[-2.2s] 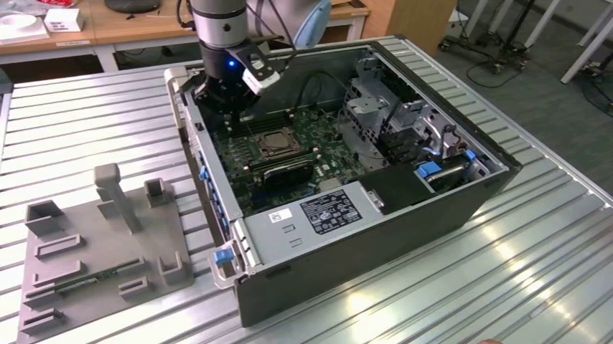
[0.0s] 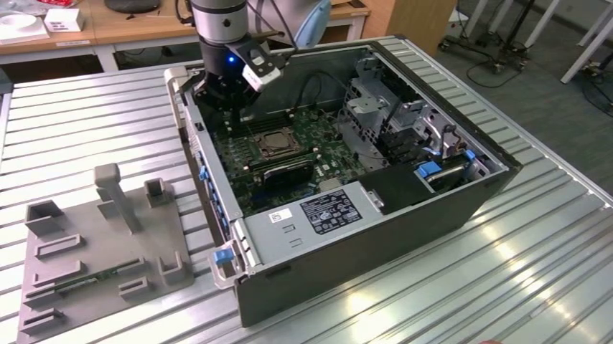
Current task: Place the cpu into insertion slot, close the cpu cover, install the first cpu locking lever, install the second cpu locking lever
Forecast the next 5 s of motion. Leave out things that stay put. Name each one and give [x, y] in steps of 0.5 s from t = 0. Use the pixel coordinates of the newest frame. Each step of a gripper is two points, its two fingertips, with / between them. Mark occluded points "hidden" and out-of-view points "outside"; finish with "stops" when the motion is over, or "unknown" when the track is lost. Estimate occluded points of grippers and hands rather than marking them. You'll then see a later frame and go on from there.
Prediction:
metal cpu locking lever: [249, 128] [249, 128] [250, 127] [250, 127] [250, 127] [250, 127] [250, 127] [251, 127] [252, 125] [261, 125] [266, 124]
gripper: [239, 126]/[238, 127] [239, 127]/[238, 127] [238, 126]/[238, 126] [238, 124]/[237, 124] [237, 121]/[236, 121] [238, 121]/[237, 121] [240, 121]/[240, 121] [244, 120]/[244, 120] [248, 119]/[248, 119] [253, 118]/[253, 118] [258, 117]/[258, 118]

